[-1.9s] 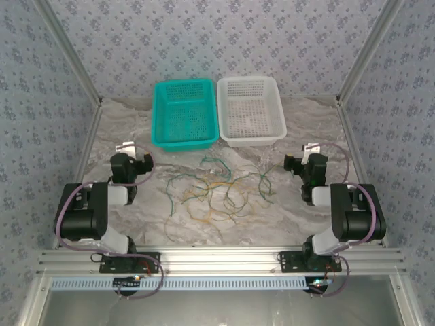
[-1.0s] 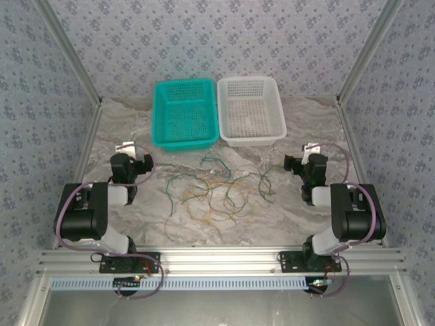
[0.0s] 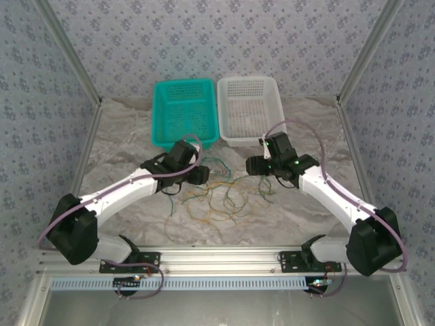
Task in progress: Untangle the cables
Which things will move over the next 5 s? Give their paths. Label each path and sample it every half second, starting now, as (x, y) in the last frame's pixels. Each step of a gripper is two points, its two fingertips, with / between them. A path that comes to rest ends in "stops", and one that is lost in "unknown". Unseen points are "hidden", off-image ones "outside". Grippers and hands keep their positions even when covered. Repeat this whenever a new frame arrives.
yellow cable: (210, 202) (210, 202) (210, 202) (211, 202) (211, 202) (212, 189) (212, 176) (213, 163) (214, 164) stops
yellow cable: (222, 202) (222, 202) (222, 201) (222, 201) (223, 200) (221, 187) (220, 173) (218, 159) (220, 158) stops
robot's left gripper: (191, 170)/(205, 173) (196, 176)/(206, 179) (210, 174)/(221, 181) (218, 180)/(224, 185) (224, 178)/(224, 178) (217, 155)/(218, 156) (212, 131)/(212, 131) (212, 125)/(212, 125) (214, 130)/(214, 130) (214, 132)/(215, 132) (210, 135)/(210, 135)
robot's right gripper: (250, 165)/(267, 163) (256, 167)/(275, 163) (261, 164)/(280, 161) (265, 163)/(286, 161) (266, 162)/(287, 161) (264, 159)/(284, 155) (250, 154)/(268, 141) (231, 159)/(241, 150) (237, 151)/(252, 141) (227, 153)/(238, 143) (236, 144)/(237, 144)

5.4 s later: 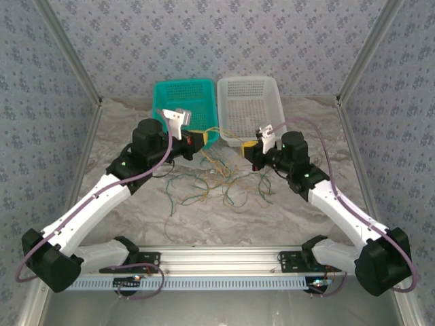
yellow cable: (215, 168) (215, 169) (215, 170) (216, 171) (216, 173) (216, 174) (217, 177) (215, 179) (213, 185) stops
yellow cable: (223, 160) (222, 160) (221, 161) (222, 163) (222, 164) (223, 165) (225, 168) (222, 169) (221, 176) (224, 182) (224, 179)
robot's left gripper: (206, 135)/(206, 135) (209, 137)/(209, 137) (207, 138)/(207, 138) (211, 142)/(211, 142) (215, 146)/(216, 146) (216, 147)/(216, 147) (213, 143)/(217, 147) (197, 141)/(205, 146) (192, 142)/(200, 150) (213, 153)/(220, 168) (220, 154)/(224, 167)
robot's right gripper: (242, 146)/(242, 146) (237, 154)/(237, 154) (249, 149)/(249, 149) (240, 155)/(250, 148) (232, 148)/(237, 142) (231, 145)/(233, 142) (234, 143)/(234, 143) (233, 134)/(234, 134) (232, 151)/(232, 151) (224, 156)/(224, 156) (221, 149)/(221, 148)

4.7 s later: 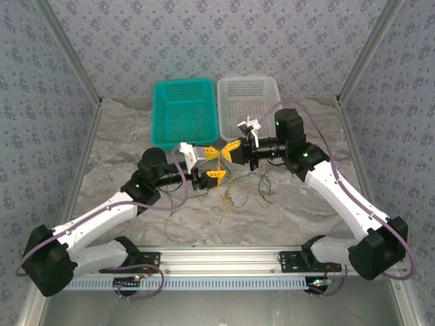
yellow cable: (217, 190) (215, 186) (204, 165) (186, 132) (174, 93) (173, 88) (173, 81) (168, 70) (142, 74) (150, 69) (173, 78)
yellow cable: (225, 182) (224, 177) (230, 159) (241, 132) (267, 104) (274, 101) (288, 104) (308, 111) (328, 134) (329, 141) (321, 142)
robot's left gripper: (220, 155)/(226, 171) (220, 156)/(221, 159) (208, 154)/(208, 154) (160, 120)/(161, 120) (128, 69)/(129, 69) (140, 55)/(141, 55) (135, 36)/(136, 36) (116, 48)/(116, 47) (102, 63)/(103, 62) (125, 50)/(126, 50) (147, 30)/(147, 30)
robot's right gripper: (222, 153)/(222, 153) (221, 148)/(221, 147) (237, 138)/(237, 137) (280, 115)/(280, 115) (329, 94)/(329, 95) (341, 91)/(341, 91) (359, 100)/(359, 100) (372, 115)/(372, 116) (377, 121)/(377, 121) (362, 119)/(362, 120) (349, 119)/(349, 119)

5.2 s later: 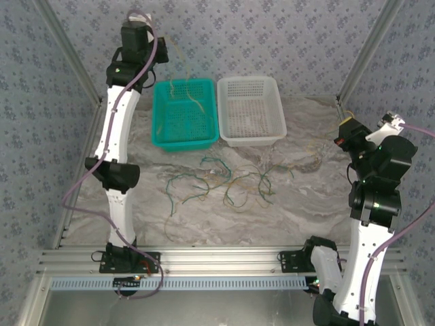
yellow cable: (180, 86) (184, 100) (186, 115) (186, 120) (185, 120) stops
yellow cable: (319, 144) (319, 144) (319, 144) (311, 135) (280, 115) (243, 92) (206, 70) (198, 91) (190, 112) (190, 120) (190, 121)
robot's left gripper: (157, 43)/(157, 43) (160, 53)/(160, 53) (180, 85)/(181, 85) (174, 98)/(186, 98) (164, 80)/(180, 80) (154, 140)/(170, 139) (140, 159)/(155, 157) (142, 164)/(156, 161) (141, 164)/(155, 162) (145, 166)/(160, 164) (153, 160)/(167, 158)
robot's right gripper: (347, 119)/(347, 119) (349, 119)/(349, 119) (348, 119)/(349, 119) (339, 112)/(339, 113) (295, 80)/(296, 80) (247, 32)/(247, 32) outside (194, 13)/(194, 13) (189, 77)/(189, 77) (188, 94)/(194, 92) (191, 101)/(207, 96)

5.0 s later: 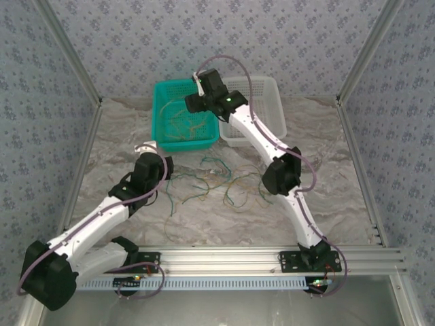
yellow cable: (256, 183) (256, 183) (256, 183) (256, 183) (256, 183) (256, 183) (258, 183) (262, 180) (264, 167) (257, 149) (249, 135)
green cable: (267, 181) (267, 181) (267, 181) (267, 181) (267, 181) (267, 181) (267, 182) (266, 180) (264, 164) (257, 143) (249, 129)
green cable: (241, 190) (241, 190) (241, 190) (241, 190) (241, 190) (241, 190) (245, 190) (254, 189) (256, 182) (243, 174) (235, 165)
thin yellow cable: (219, 198) (219, 198) (219, 198) (219, 198) (219, 198) (219, 198) (221, 198) (227, 198) (235, 195) (238, 192) (234, 187)
robot's left gripper: (152, 160)/(167, 158) (172, 162)/(191, 165) (194, 171)/(211, 177) (189, 173)/(207, 178) (183, 173)/(202, 177) (184, 173)/(203, 178) (182, 173)/(202, 177) (179, 172)/(199, 176) (183, 163)/(203, 170) (189, 157)/(207, 166) (206, 153)/(218, 165)
robot's right gripper: (190, 101)/(207, 96) (227, 138)/(245, 132) (276, 164)/(292, 171) (263, 180)/(276, 185) (268, 181)/(269, 181) (268, 178)/(280, 181) (271, 187)/(272, 187) (277, 173)/(278, 173) (282, 151)/(283, 151) (270, 137)/(271, 137) (271, 122)/(272, 121)

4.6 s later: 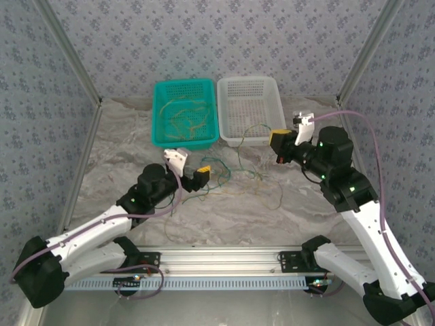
yellow cable: (256, 147) (247, 132) (249, 130) (251, 132) (254, 121) (246, 111) (236, 104) (232, 101) (238, 106) (237, 114) (209, 119)
green cable: (255, 141) (247, 126) (248, 123) (249, 126) (253, 116) (246, 105) (235, 96) (232, 91) (241, 92) (254, 94) (260, 106)
green cable: (241, 174) (233, 163) (240, 162) (250, 170) (232, 185) (226, 188) stops
robot's left gripper: (192, 156)/(209, 167) (208, 153)/(221, 168) (225, 160)/(226, 161) (242, 172)/(243, 173) (226, 191)/(226, 192) (204, 180)/(214, 189) (209, 147)/(226, 165) (248, 125)/(264, 143) (252, 130)/(253, 130) (231, 117)/(231, 118) (172, 105)/(172, 106)
robot's right gripper: (270, 133)/(271, 133) (270, 122)/(271, 122) (276, 121)/(277, 120) (263, 128)/(264, 127) (274, 117)/(275, 117) (276, 109)/(277, 109) (265, 94)/(266, 94) (256, 94)/(257, 93) (274, 93)/(275, 93) (301, 93)/(302, 93) (312, 102)/(312, 102)

